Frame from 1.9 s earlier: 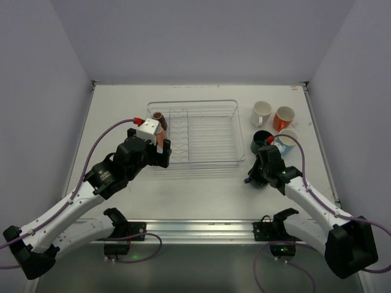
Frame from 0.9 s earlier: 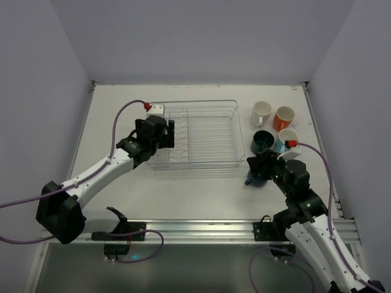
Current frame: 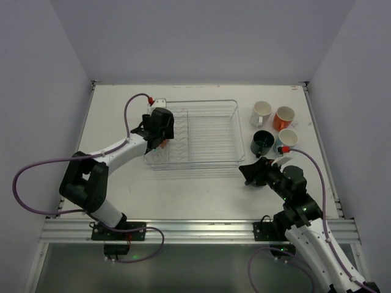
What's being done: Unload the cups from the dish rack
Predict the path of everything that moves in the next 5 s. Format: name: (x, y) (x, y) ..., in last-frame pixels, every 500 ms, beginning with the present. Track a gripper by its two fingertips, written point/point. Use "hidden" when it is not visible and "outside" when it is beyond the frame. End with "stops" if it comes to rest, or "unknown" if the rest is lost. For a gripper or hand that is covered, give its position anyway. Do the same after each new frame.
salmon pink mug: (161, 138) (161, 138) (161, 138) (165, 126) (187, 136) (192, 139) (192, 137) (202, 141) (206, 151) (224, 184) (228, 185)
robot's left gripper: (153, 131)/(168, 131) (153, 128)/(167, 127) (153, 128)/(164, 127) (151, 118)/(162, 116) (175, 127)/(183, 127) (182, 131)/(187, 131) (180, 128)/(185, 129) (190, 132)/(194, 135) (181, 126)/(194, 130) (147, 130)/(169, 135) (142, 136)/(165, 141)
robot's right gripper: (240, 167)/(249, 168) (238, 168)/(247, 169) (237, 165)/(245, 165) (220, 155)/(225, 154) (197, 147)/(201, 145) (194, 146)/(196, 143) (202, 149)/(205, 145) (195, 146)/(196, 142) (197, 152)/(198, 151) (215, 187)/(218, 186) (219, 188)/(222, 186)

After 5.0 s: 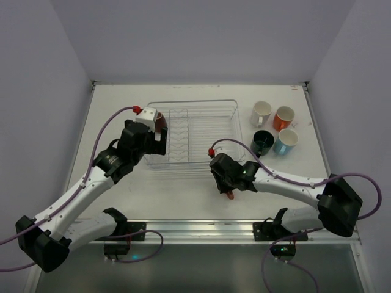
brown patterned mug: (160, 121) (160, 121) (160, 121) (160, 121) (160, 121) (160, 118) (163, 111) (176, 117) (181, 120) (186, 131) (192, 167)
robot's left gripper: (142, 136)/(165, 141) (147, 129)/(170, 133) (148, 120)/(170, 119) (150, 117)/(167, 115) (152, 116)/(166, 114) (153, 114)/(163, 112) (152, 104)/(163, 102) (162, 110)/(170, 109) (167, 115)/(173, 115) (168, 119)/(175, 119) (137, 120)/(158, 121)
robot's right gripper: (219, 188)/(222, 187) (217, 188)/(226, 184) (213, 178)/(225, 172) (217, 180)/(227, 174) (217, 179)/(226, 174) (216, 171)/(225, 166) (190, 154)/(201, 149) (182, 137)/(191, 135) (176, 132)/(182, 128) (180, 130)/(181, 129) (187, 173)/(189, 172)

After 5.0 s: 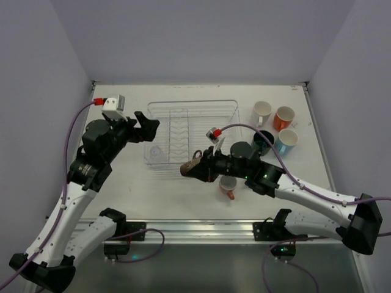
brown patterned mug: (192, 167) hidden hidden (200, 185) stops
clear glass cup: (156, 153) (156, 153) (156, 153) (156, 153) (156, 153) hidden hidden hidden (175, 132) (180, 135) (187, 139)
robot's left gripper: (137, 120)/(158, 121) (123, 133)/(146, 132) (120, 133)/(143, 131) (130, 136)/(152, 136) (148, 142)/(167, 144) (149, 147)/(166, 148) (151, 150)/(166, 151) (153, 151)/(164, 151) (155, 130)/(166, 130) (175, 133)/(181, 135) (178, 136)/(183, 139)
robot's right gripper: (187, 173)/(189, 172) (194, 193)/(195, 192) (194, 194)/(195, 192) (185, 191)/(198, 181) (193, 187)/(204, 177) (199, 182)/(207, 176) (201, 183)/(209, 176) (201, 182)/(209, 176) (191, 169)/(201, 161) (187, 155)/(195, 149) (189, 150)/(196, 145)

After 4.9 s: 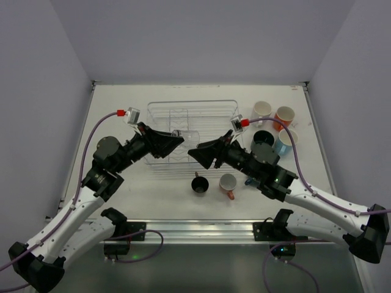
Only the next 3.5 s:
clear glass cup: (186, 139) (190, 139) (189, 147) (166, 177) hidden hidden hidden (175, 189)
robot's left gripper: (177, 135)/(183, 138) (181, 137)/(185, 141) (169, 132)/(182, 138) (109, 131)/(134, 128) (84, 145)/(108, 136) (82, 147)/(106, 138) (85, 145)/(110, 136) (99, 139)/(124, 135)
robot's right gripper: (189, 151)/(196, 146) (190, 145)/(193, 142) (189, 151)/(189, 150) (164, 183)/(165, 183) (173, 196)/(173, 196) (171, 198)/(174, 194) (160, 194)/(176, 176) (207, 151)/(229, 139)

